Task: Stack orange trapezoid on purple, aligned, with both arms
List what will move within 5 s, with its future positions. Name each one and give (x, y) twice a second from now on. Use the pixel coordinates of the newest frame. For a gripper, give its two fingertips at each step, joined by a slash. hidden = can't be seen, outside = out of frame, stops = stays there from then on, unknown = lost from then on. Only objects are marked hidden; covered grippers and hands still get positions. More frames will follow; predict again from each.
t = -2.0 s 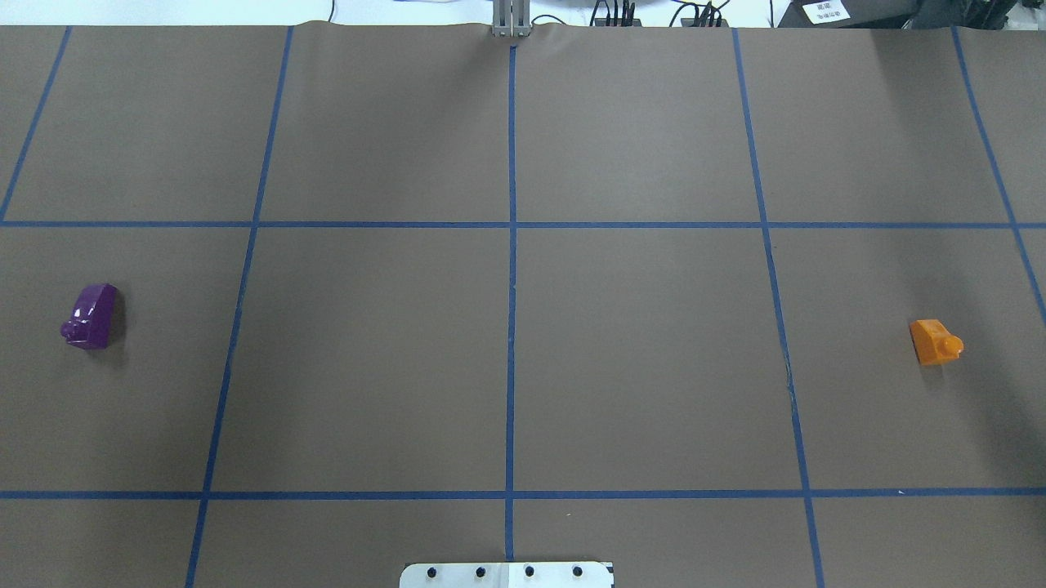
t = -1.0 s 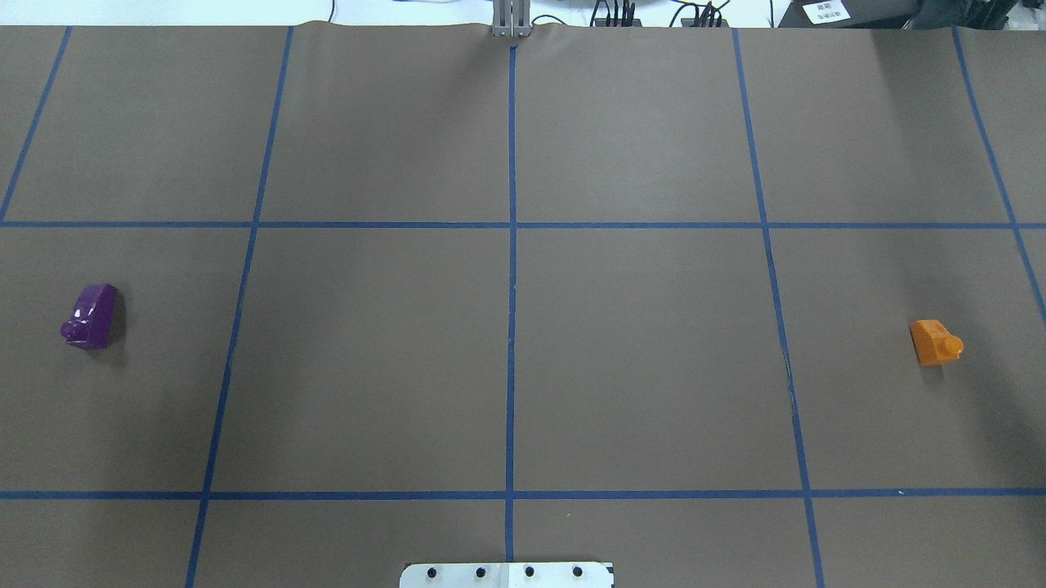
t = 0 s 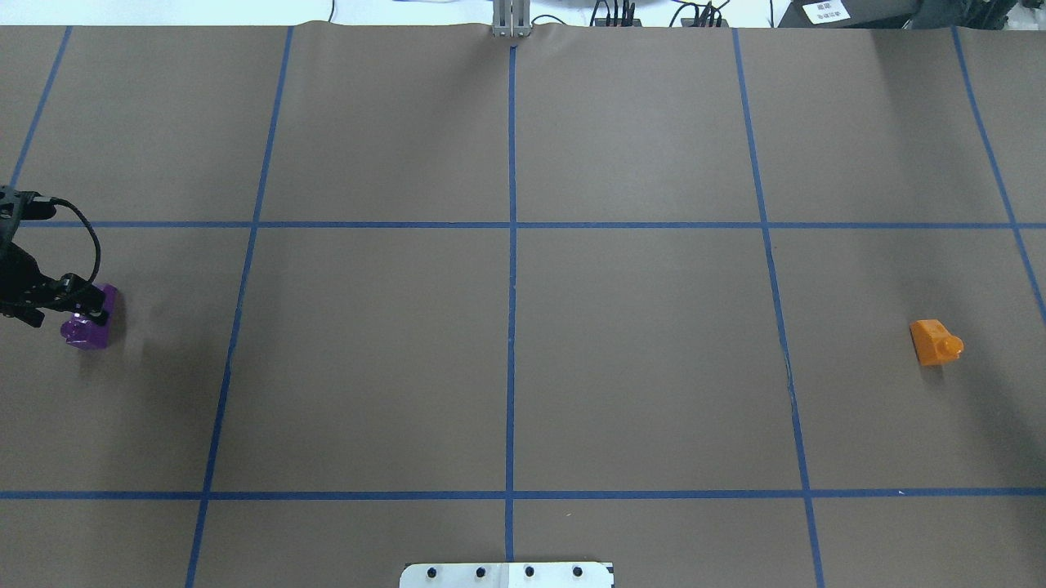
purple trapezoid block: (92, 317) (96, 316) (179, 307) (308, 298) (409, 309) (511, 321) (519, 319) stops
robot's left gripper: (42, 323)/(102, 322) (69, 328)/(110, 328) (135, 308)/(158, 307) (315, 310)/(339, 309) (466, 330)/(490, 329) (505, 332)/(529, 331) (507, 329)/(529, 329) (506, 330)/(528, 330) (505, 329)/(528, 329) (497, 301)/(556, 299) (492, 279)/(561, 274)
robot's right gripper: outside outside outside outside outside outside outside outside (1028, 279)/outside (996, 296)/outside (953, 312)/(1014, 307)

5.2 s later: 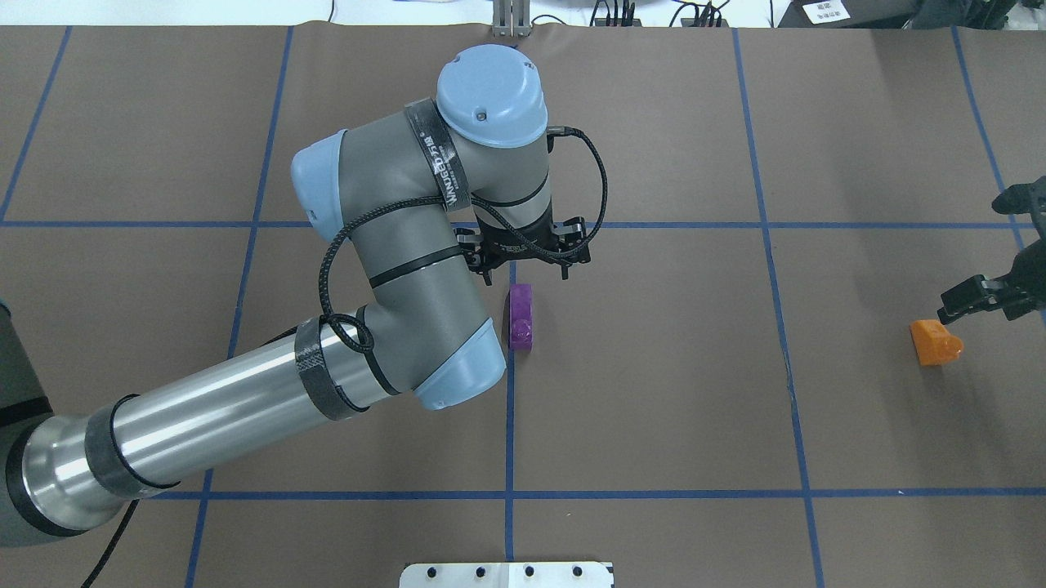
orange trapezoid block: (935, 341) (935, 341) (935, 341) (907, 317) (773, 278) (623, 276) (534, 304) (516, 313) stops
robot's left gripper: (492, 279)/(561, 274) (492, 279)/(561, 274) (491, 277)/(559, 272) (433, 271)/(502, 266) (269, 299)/(337, 306) (219, 309)/(287, 317) stops
robot's right gripper: (939, 321)/(999, 317) (919, 342)/(976, 337) (920, 352)/(953, 347) (897, 338)/(918, 336) (770, 273)/(792, 274) (592, 278)/(615, 279) (513, 315)/(537, 316) (498, 319)/(522, 321) stops

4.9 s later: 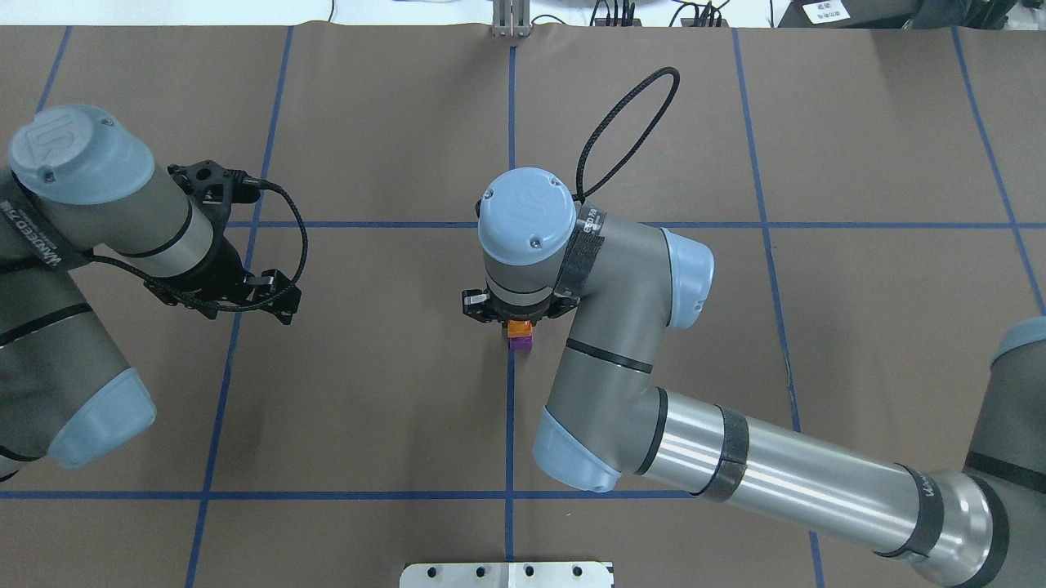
robot's left gripper: (219, 313)/(287, 318) (220, 312)/(288, 318) (220, 312)/(288, 318) (221, 312)/(289, 318) (220, 312)/(288, 318) (221, 312)/(289, 318) (221, 312)/(289, 318) (221, 312)/(289, 317) (218, 309)/(286, 314) (156, 278)/(225, 287) (2, 237)/(69, 255)
robot's right gripper: (504, 323)/(528, 321) (505, 326)/(528, 324) (506, 324)/(529, 322) (507, 321)/(530, 320) (508, 322)/(531, 322) (508, 324)/(531, 323) (508, 325)/(531, 324) (498, 325)/(541, 323) (491, 304)/(555, 302) (610, 261)/(674, 267) (830, 230)/(894, 231)

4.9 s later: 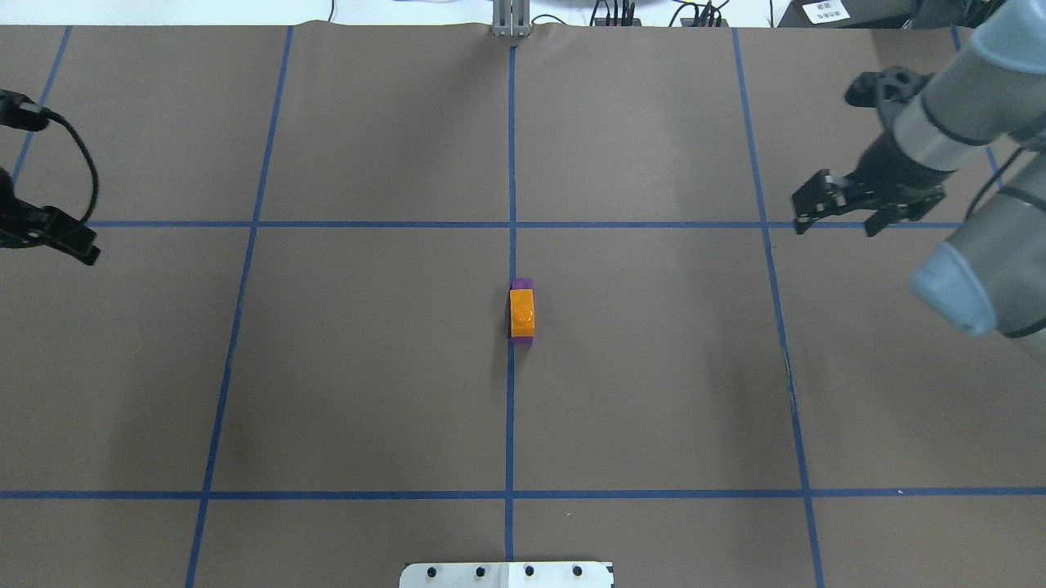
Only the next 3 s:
robot's left gripper: (28, 243)/(96, 260) outside outside outside outside outside outside
robot's right gripper: (794, 233)/(858, 235) (1027, 249)/outside outside outside outside outside outside

